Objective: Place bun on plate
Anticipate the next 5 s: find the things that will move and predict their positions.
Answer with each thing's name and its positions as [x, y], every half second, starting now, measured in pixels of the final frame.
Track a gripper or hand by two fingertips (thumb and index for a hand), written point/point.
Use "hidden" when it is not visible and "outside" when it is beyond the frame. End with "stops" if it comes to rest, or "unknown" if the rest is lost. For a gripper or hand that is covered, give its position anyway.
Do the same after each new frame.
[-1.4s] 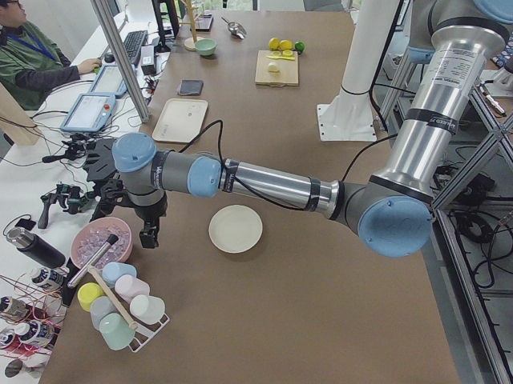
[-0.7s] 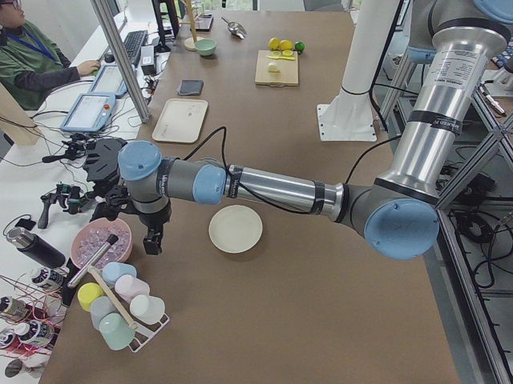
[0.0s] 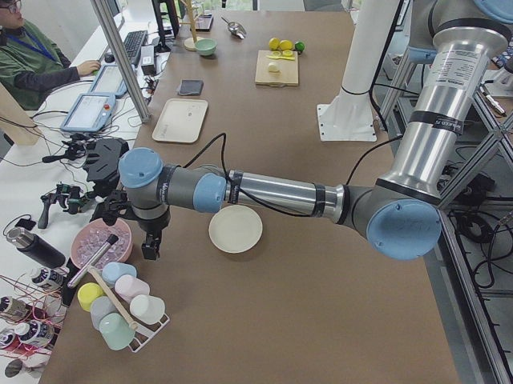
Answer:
round cream plate: [236, 229] [236, 229] [236, 229] [236, 229] [236, 229] [236, 229] [236, 229] [236, 229] [235, 226] [234, 219] [220, 185]
hand on the left: [96, 62]/[102, 63] [93, 60]/[98, 62] [89, 58]/[94, 61] [85, 57]/[91, 59] [76, 57]/[81, 62] [69, 58]/[75, 63] [62, 63]/[67, 66] outside outside outside outside
hand on the right: outside outside outside outside outside outside outside [34, 78]/[28, 82] [34, 78]/[28, 82] outside [44, 74]/[39, 77]
robot's left gripper: [156, 256]/[164, 227] [156, 255]/[164, 226] [156, 243]/[168, 217] [178, 245]/[190, 221] [196, 247]/[208, 225] [208, 250]/[220, 229] [214, 258]/[224, 243] [217, 254]/[226, 242] [221, 250]/[224, 246] [220, 239]/[221, 238] [205, 209]/[206, 209]
robot's right gripper: [224, 8]/[225, 1] [223, 7]/[224, 1] [224, 12]/[224, 5] [227, 19]/[225, 12] stops

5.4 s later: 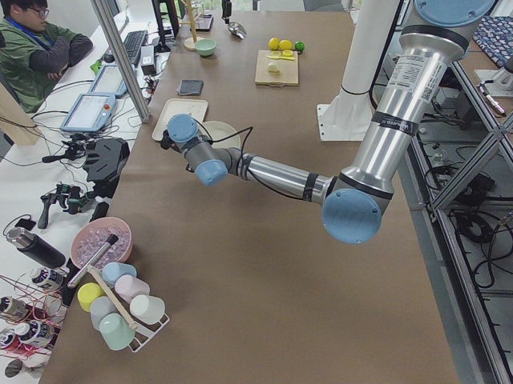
round cream plate: [216, 140] [230, 130] [243, 120] [252, 115] [256, 117] stops
hand on the left: outside outside [71, 58]/[75, 66] [72, 58]/[76, 64] [74, 56]/[78, 62] [76, 57]/[80, 62] [79, 61]/[83, 65] [81, 65]/[87, 68] [81, 66]/[86, 69] [78, 64]/[83, 67] [74, 60]/[79, 64]
hand on the right: [54, 74]/[49, 77] [69, 66]/[68, 70] [84, 58]/[88, 64] [92, 54]/[98, 61] [93, 54]/[98, 60] [91, 54]/[97, 60] [88, 54]/[94, 60] [86, 54]/[90, 61] [84, 54]/[89, 61] [82, 51]/[87, 58] [79, 47]/[84, 55]
robot's left gripper: [201, 166]/[202, 165] [214, 138]/[214, 138] [234, 129]/[235, 129] [253, 129]/[253, 129] [252, 127]/[255, 121] [229, 129]/[235, 113] [197, 140]/[207, 124] [189, 143]/[199, 127] [190, 146]/[200, 130] [189, 151]/[199, 135] [191, 155]/[200, 139]
robot's right gripper: [227, 24]/[224, 18] [228, 29]/[225, 24] [228, 30]/[225, 24] [228, 30]/[225, 24] [229, 30]/[226, 24] [230, 31]/[228, 25] [244, 40]/[242, 34] [261, 52]/[260, 46] [270, 64]/[270, 55] [274, 69]/[273, 59] [275, 69]/[274, 61]

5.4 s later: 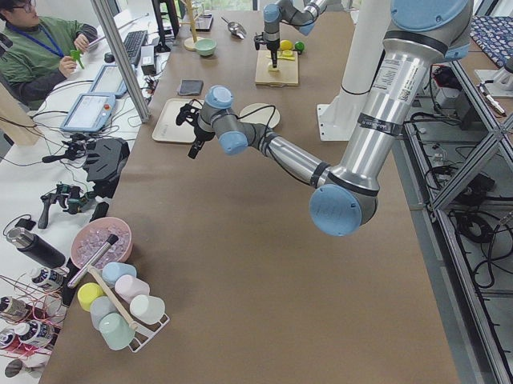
pale yellow bun: [273, 67] [265, 69] [257, 71] [252, 76] [256, 93] [262, 106] [268, 118] stops
hand on the left: [71, 57]/[76, 62] [71, 57]/[76, 62] [71, 57]/[76, 62] [71, 58]/[75, 62] [71, 58]/[75, 62] [71, 58]/[75, 62] [71, 58]/[75, 62] [70, 58]/[76, 61] [70, 58]/[76, 60] [70, 58]/[76, 59] [59, 48]/[65, 50]
hand on the right: [76, 44]/[82, 52] [76, 43]/[82, 51] [76, 42]/[82, 50] [76, 41]/[82, 49] [77, 41]/[83, 49] [77, 41]/[84, 49] [78, 42]/[84, 50] [77, 42]/[83, 50] [76, 42]/[82, 50] [75, 42]/[81, 50] [53, 25]/[59, 36]
robot's left gripper: [192, 158]/[202, 142] [193, 158]/[203, 142] [195, 156]/[205, 140] [198, 155]/[208, 139] [199, 155]/[209, 139] [200, 157]/[210, 141] [201, 154]/[209, 137] [201, 155]/[209, 137] [182, 163]/[190, 145] [158, 185]/[166, 163] [144, 209]/[152, 185]
robot's right gripper: [274, 68]/[274, 66] [267, 64]/[267, 63] [253, 66]/[253, 65] [254, 77]/[253, 76] [257, 94]/[257, 93] [264, 105]/[263, 104] [267, 108]/[263, 102] [258, 99]/[253, 92] [235, 67]/[232, 62] [222, 37]/[219, 31] [221, 15]/[217, 9]

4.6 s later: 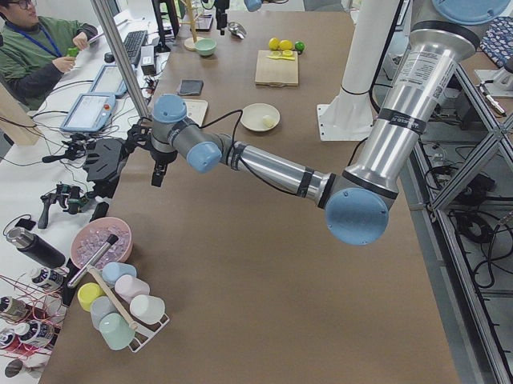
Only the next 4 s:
hand on the left: [70, 58]/[76, 59] [57, 46]/[62, 48] [42, 41]/[50, 43] [34, 39]/[43, 43] [47, 48]/[55, 52] [59, 56]/[67, 61] [63, 60]/[72, 65] stops
hand on the right: [75, 42]/[81, 50] [49, 22]/[55, 33] outside outside outside [70, 3]/[68, 0] [68, 5]/[65, 1] [63, 7]/[61, 2] [45, 6]/[41, 2]
robot's left gripper: [155, 188]/[163, 166] [142, 213]/[151, 188] [136, 239]/[142, 210] [142, 255]/[145, 225] [154, 267]/[155, 237] [166, 274]/[166, 244] stops
robot's right gripper: [221, 32]/[218, 27] [221, 12]/[217, 6] [221, 3]/outside [223, 0]/outside [225, 2]/outside [225, 2]/outside [225, 3]/outside [224, 9]/[222, 2] [226, 10]/[224, 4]

